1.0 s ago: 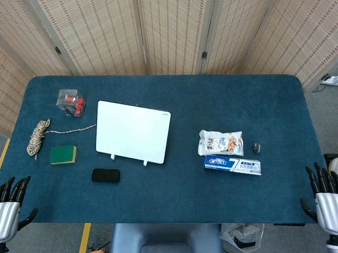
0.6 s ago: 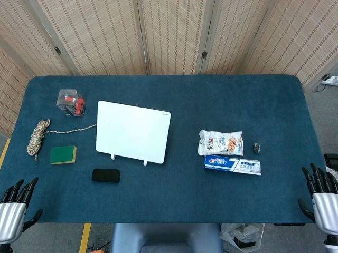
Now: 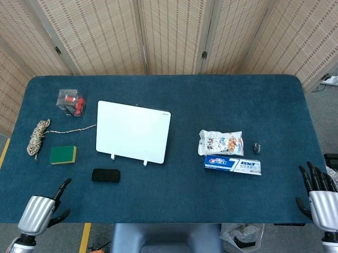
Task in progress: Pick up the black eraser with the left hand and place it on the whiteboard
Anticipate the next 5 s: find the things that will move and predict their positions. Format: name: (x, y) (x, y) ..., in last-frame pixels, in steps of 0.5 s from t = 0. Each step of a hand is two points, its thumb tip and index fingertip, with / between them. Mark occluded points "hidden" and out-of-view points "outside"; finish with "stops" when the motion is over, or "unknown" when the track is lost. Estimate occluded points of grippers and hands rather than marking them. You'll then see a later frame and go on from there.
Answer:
black eraser: (106, 176) (106, 176) (106, 176) (106, 176) (105, 175) (102, 170) (105, 157) (119, 141) (125, 130) (133, 131) (134, 130)
left robot hand: (69, 210)/(71, 179) (96, 197)/(97, 170) (109, 187)/(110, 164) (107, 185)/(108, 167) (107, 183)/(107, 168) (104, 178)/(102, 162) (107, 165)/(103, 150) (121, 148)/(117, 134) (127, 138)/(124, 122) (134, 139)/(132, 122) (127, 149)/(128, 126)
right robot hand: (298, 199)/(300, 167) (299, 198)/(303, 167) (300, 198)/(303, 166) (300, 198)/(303, 167) (300, 198)/(303, 167) (300, 198)/(303, 167) (300, 199)/(303, 167) (302, 198)/(306, 166) (303, 197)/(307, 166) stops

